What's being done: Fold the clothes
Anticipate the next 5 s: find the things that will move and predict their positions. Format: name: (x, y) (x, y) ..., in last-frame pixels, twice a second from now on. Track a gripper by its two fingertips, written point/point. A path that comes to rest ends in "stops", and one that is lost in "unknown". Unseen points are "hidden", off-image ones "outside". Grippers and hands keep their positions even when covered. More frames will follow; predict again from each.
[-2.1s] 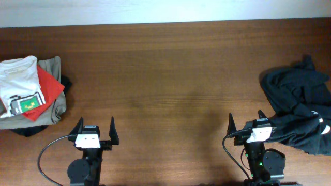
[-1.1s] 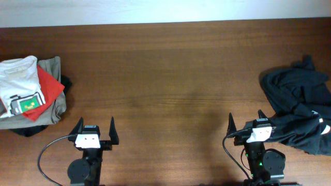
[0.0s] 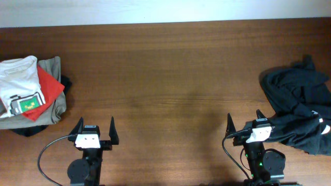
dark Nike T-shirt: (302, 110) (302, 110) (302, 110) (273, 111) (242, 112) (223, 107) (172, 94) (169, 92) (167, 82) (167, 80) (161, 81)
robot's left gripper: (83, 119)/(111, 118) (80, 117)/(109, 116) (84, 106)/(111, 106) (81, 91)/(109, 91) (133, 101)/(154, 105) (153, 99)/(153, 99) (98, 76)/(120, 69) (131, 104)/(131, 104) (86, 73)/(107, 68) (116, 103)/(133, 99) (103, 106)/(103, 106)
robot's right gripper: (229, 114)/(256, 110) (240, 108)/(268, 110) (258, 130)/(280, 142) (178, 107)/(179, 107) (219, 99)/(240, 101) (219, 101)/(240, 103) (228, 89)/(251, 94) (238, 74)/(239, 74) (256, 86)/(278, 94) (243, 97)/(255, 105) (249, 103)/(249, 103)

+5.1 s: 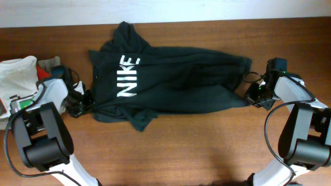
dark Nike T-shirt: (160, 81) (162, 84) (174, 88) (176, 90) (180, 92) (182, 93) (179, 88) (176, 80) stops
robot's left gripper: (97, 108)/(97, 108) (81, 107)/(93, 96) (135, 123)/(150, 122) (127, 142)/(137, 141) (126, 149)/(142, 146) (118, 137)/(118, 137) (101, 122)/(101, 122) (105, 74)/(108, 73) (128, 99)/(140, 97) (143, 85)/(143, 85) (102, 88)/(126, 89)
robot's right gripper: (250, 102)/(250, 102) (266, 96)/(266, 97) (287, 116)/(287, 116) (300, 123)/(300, 123) (300, 121)/(300, 121) (297, 123)/(297, 123) (289, 111)/(289, 111) (265, 75)/(267, 76) (258, 109)/(261, 111) (259, 112)/(261, 113) (260, 113)/(261, 113)

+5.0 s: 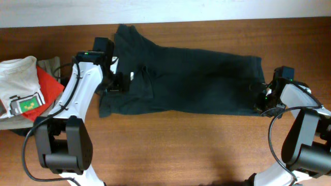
dark Nike T-shirt: (176, 79) (192, 84) (192, 84) (192, 84) (187, 91) (189, 100) (189, 100) (189, 100) (190, 101) (190, 101) (196, 111)
robot's left gripper: (102, 88)/(126, 89) (107, 110)/(128, 107) (116, 120)/(126, 119) (105, 116)/(119, 117) (99, 123)/(99, 123) (91, 113)/(117, 112) (118, 56)/(138, 57) (134, 58)/(137, 58) (132, 54)/(132, 54) (130, 65)/(130, 65) (126, 78)/(126, 78)
robot's right gripper: (260, 113)/(261, 113) (279, 122)/(279, 122) (279, 122)/(279, 122) (279, 122)/(279, 122) (277, 128)/(277, 128) (281, 109)/(298, 123) (272, 104)/(289, 117) (273, 107)/(287, 117) (268, 76)/(282, 82) (265, 78)/(266, 78) (282, 94)/(282, 94)

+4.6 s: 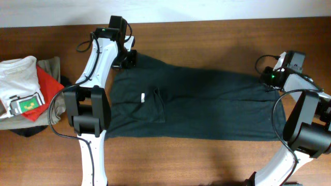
dark Nike T-shirt: (190, 101) (197, 114) (197, 117) stops
robot's left gripper: (130, 65)/(130, 65) (126, 85)/(126, 85) (128, 120)/(129, 120) (118, 97)/(134, 98) (142, 89)/(157, 91) (155, 105)/(156, 105) (157, 114)/(157, 114) (174, 126)/(174, 126) (136, 97)/(151, 98) (137, 110)/(151, 111) (134, 101)/(148, 100)
robot's right gripper: (266, 78)/(266, 78) (284, 99)/(285, 99) (285, 111)/(289, 112) (279, 110)/(287, 113) (279, 110)/(287, 112) (279, 110)/(287, 112) (279, 110)/(287, 112) (279, 110)/(287, 112) (277, 110)/(285, 113) (273, 106)/(280, 110) (286, 77)/(286, 77)

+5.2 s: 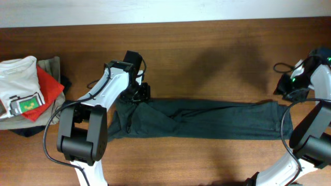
dark Nike T-shirt: (198, 119) (198, 119) (198, 119) (199, 119) (205, 116) (201, 118) (207, 114) (202, 119) (203, 120) (201, 116) (192, 97)
robot's left gripper: (134, 101)/(148, 100) (134, 102)/(148, 100) (134, 102)/(148, 100) (134, 102)/(148, 101) (134, 102)/(148, 101) (134, 102)/(149, 100) (134, 102)/(149, 100) (134, 102)/(149, 100) (132, 105)/(149, 103) (135, 99)/(152, 97) (112, 81)/(127, 74)
robot's right gripper: (275, 92)/(283, 96) (271, 105)/(271, 105) (271, 103)/(277, 107) (274, 105)/(274, 105) (289, 75)/(289, 75) (293, 98)/(293, 98) (287, 82)/(287, 82) (305, 133)/(306, 134) (279, 120)/(292, 128) (276, 115)/(277, 115) (267, 96)/(274, 100)

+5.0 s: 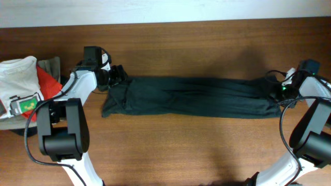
dark Nike T-shirt: (192, 97) (192, 98) (187, 99) (175, 99) (173, 99) (173, 99) (165, 99) (157, 99) (162, 102) (168, 103) (167, 103)
robot's left gripper: (112, 81)/(127, 74) (103, 85)/(120, 77) (103, 87)/(120, 79) (103, 87)/(120, 79) (103, 87)/(120, 80) (101, 88)/(122, 84) (126, 96)/(134, 96) (92, 82)/(92, 82) (174, 101)/(175, 102) (162, 84)/(162, 84) (177, 92)/(190, 101)
robot's right gripper: (267, 96)/(274, 100) (263, 99)/(277, 103) (270, 97)/(270, 97) (208, 92)/(208, 92) (188, 92)/(203, 91) (210, 95)/(223, 96) (222, 94)/(236, 97) (237, 93)/(253, 97) (237, 94)/(254, 97) (237, 94)/(254, 97) (234, 93)/(252, 97)

